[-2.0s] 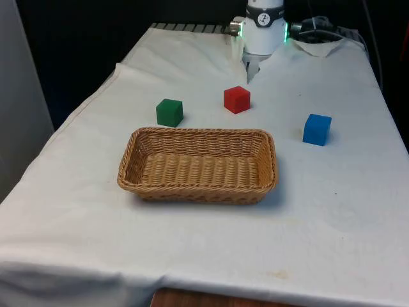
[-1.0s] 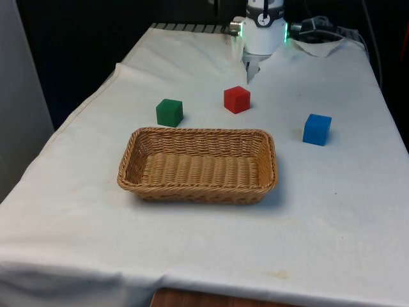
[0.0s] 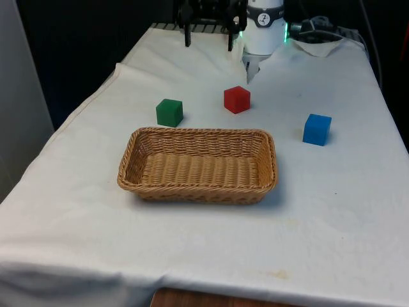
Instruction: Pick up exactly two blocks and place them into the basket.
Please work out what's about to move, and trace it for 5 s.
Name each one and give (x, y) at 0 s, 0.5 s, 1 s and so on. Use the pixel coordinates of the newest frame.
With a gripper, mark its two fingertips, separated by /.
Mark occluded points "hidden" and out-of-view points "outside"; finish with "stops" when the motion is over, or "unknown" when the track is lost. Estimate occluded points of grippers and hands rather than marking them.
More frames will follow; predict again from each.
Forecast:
green cube: (169, 113) (169, 113) (169, 113) (169, 113) (169, 113) (169, 113) (172, 113) (176, 107) (180, 97) (188, 83) (189, 80)
black two-finger gripper: (187, 46)/(230, 51) (171, 60)/(211, 65) (155, 74)/(192, 79) (151, 90)/(189, 95) (157, 102)/(193, 107) (157, 106)/(192, 111) (161, 106)/(187, 111) (164, 102)/(187, 105) (169, 91)/(193, 94) (176, 79)/(201, 81) (175, 75)/(203, 78)

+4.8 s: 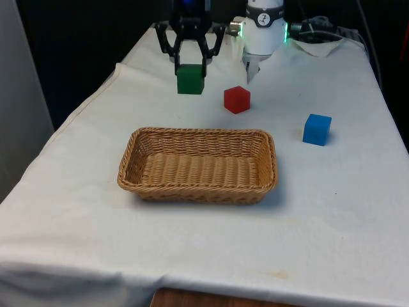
green cube: (190, 79) (187, 81) (197, 82) (208, 85) (225, 104) (224, 139) (224, 161) (224, 165) stops
black two-finger gripper: (177, 74)/(204, 77) (173, 76)/(201, 79) (183, 76)/(212, 80) (194, 80)/(224, 84) (210, 99)/(240, 104) (210, 134)/(239, 140) (207, 154)/(245, 160) (202, 154)/(249, 161) (203, 127)/(252, 133) (211, 103)/(260, 108) (217, 92)/(264, 97)

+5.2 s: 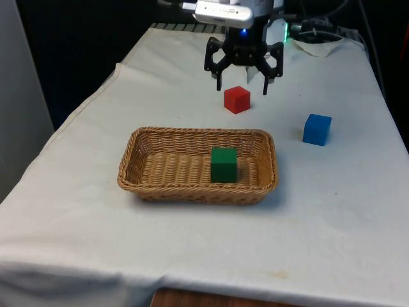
red cube: (237, 100) (237, 100) (237, 100) (237, 100) (237, 100) (237, 100) (237, 100) (237, 100) (236, 100) (237, 101) (243, 90)
black two-finger gripper: (219, 90)/(265, 95) (205, 89)/(248, 94) (197, 84)/(238, 88) (199, 78)/(239, 81) (209, 80)/(247, 83) (221, 83)/(258, 84) (221, 87)/(258, 88) (218, 95)/(253, 96) (223, 102)/(248, 101) (224, 102)/(248, 100) (230, 92)/(254, 90)

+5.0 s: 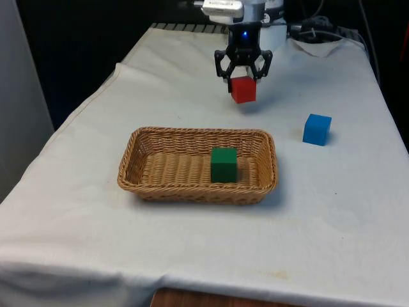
red cube: (243, 90) (244, 80) (243, 73) (235, 78) (223, 92) (209, 112) (196, 127) (182, 142) (170, 154) (168, 156) (166, 158)
black two-finger gripper: (230, 92)/(254, 90) (231, 84)/(257, 81) (228, 77)/(256, 74) (219, 82)/(248, 79) (207, 96)/(237, 94) (193, 115)/(223, 114) (179, 129)/(210, 130) (166, 143)/(196, 145) (155, 152)/(186, 155) (156, 140)/(193, 143) (157, 128)/(200, 131)

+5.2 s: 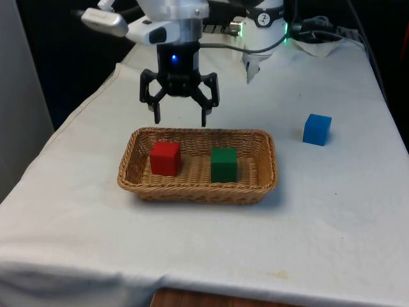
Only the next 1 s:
black two-finger gripper: (157, 123)/(203, 126) (177, 110)/(225, 113) (201, 101)/(251, 102)

